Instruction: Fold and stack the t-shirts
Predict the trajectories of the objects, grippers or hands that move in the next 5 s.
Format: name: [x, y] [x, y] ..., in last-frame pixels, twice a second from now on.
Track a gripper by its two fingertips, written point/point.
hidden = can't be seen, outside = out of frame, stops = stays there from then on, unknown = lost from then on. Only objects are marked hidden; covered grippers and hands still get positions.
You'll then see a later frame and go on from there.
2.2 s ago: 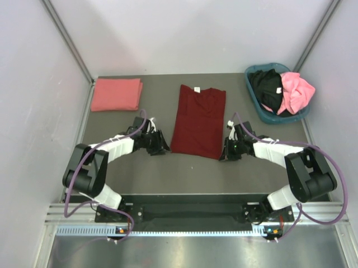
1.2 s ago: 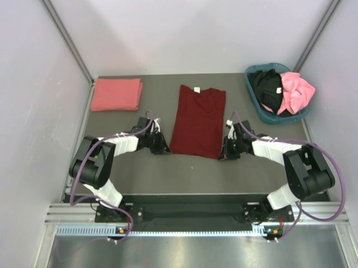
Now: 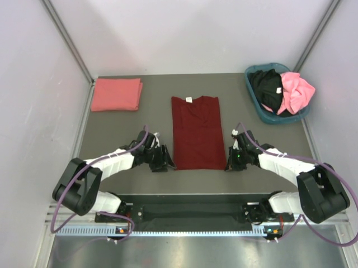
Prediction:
dark red t-shirt: [197, 133] [197, 133] [197, 134] [197, 135] [197, 136] [197, 137] [196, 130] [195, 125] [194, 121] [193, 116] [190, 113]
robot's left gripper: [168, 170]/[176, 167] [171, 168]/[176, 166] [175, 168]/[175, 168] [172, 167]/[172, 167] [171, 166]/[171, 166] [170, 172]/[170, 172] [171, 136]/[171, 136] [173, 106]/[173, 106] [174, 101]/[174, 101] [171, 99]/[171, 99] [169, 95]/[169, 94]
robot's right gripper: [226, 170]/[226, 170] [226, 170]/[226, 170] [227, 169]/[227, 169] [228, 168]/[228, 168] [230, 164]/[230, 164] [228, 171]/[228, 171] [226, 136]/[226, 136] [220, 106]/[220, 106] [217, 101]/[217, 101] [213, 98]/[213, 98] [209, 95]/[220, 97]

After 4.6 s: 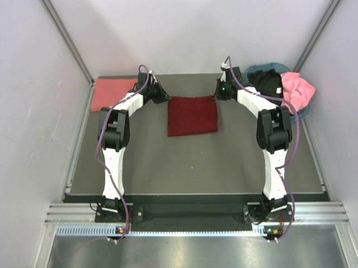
robot's left gripper: [170, 98]/[170, 98] [167, 95]/[168, 95] [157, 97]/[161, 94] [174, 96]/[177, 94] [171, 102]/[175, 100] [166, 100]/[171, 97] [169, 117]/[174, 114] [166, 118]/[171, 116] [167, 121]/[172, 119] [162, 130]/[167, 128] [165, 131]/[169, 128]
robot's right gripper: [213, 98]/[214, 98] [209, 102]/[219, 103] [206, 122]/[216, 121] [204, 121]/[212, 119] [210, 126]/[211, 126] [213, 125]/[219, 125] [207, 126]/[208, 126] [209, 130]/[211, 130] [206, 109]/[208, 109] [209, 110]/[212, 112] [215, 118]/[223, 121]

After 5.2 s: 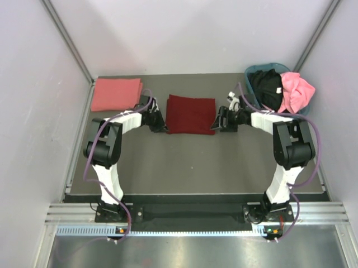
dark red t-shirt: [191, 115] [191, 119] [192, 123] [193, 127] [190, 126] [188, 125] [175, 119] [147, 105] [130, 96] [124, 90] [122, 94]
robot's left gripper: [169, 131]/[169, 131] [170, 135]/[170, 135] [163, 144]/[170, 140] [164, 120]/[171, 118] [165, 119]/[173, 117] [169, 117]/[169, 117] [157, 104]/[157, 104] [133, 84]/[133, 84] [121, 74]/[121, 74] [109, 70]/[109, 70] [101, 81]/[101, 81]
robot's right gripper: [211, 129]/[220, 131] [212, 136]/[214, 136] [215, 147]/[224, 147] [215, 141]/[229, 141] [215, 141]/[229, 141] [215, 140]/[229, 140] [215, 138]/[229, 138] [215, 134]/[229, 134] stops

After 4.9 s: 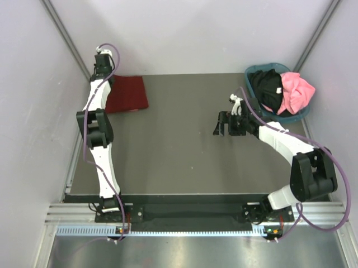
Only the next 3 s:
robot's left gripper: [102, 80]/[102, 80] [100, 77]/[100, 77] [100, 76]/[100, 76] [97, 75]/[99, 75] [97, 73]/[113, 73] [137, 83]/[154, 82] [159, 122]/[174, 124]
robot's right gripper: [214, 133]/[228, 133] [215, 133]/[229, 133] [215, 132]/[230, 132] [215, 131]/[230, 131] [215, 131]/[230, 131] [220, 125]/[237, 125] [228, 125]/[245, 124]

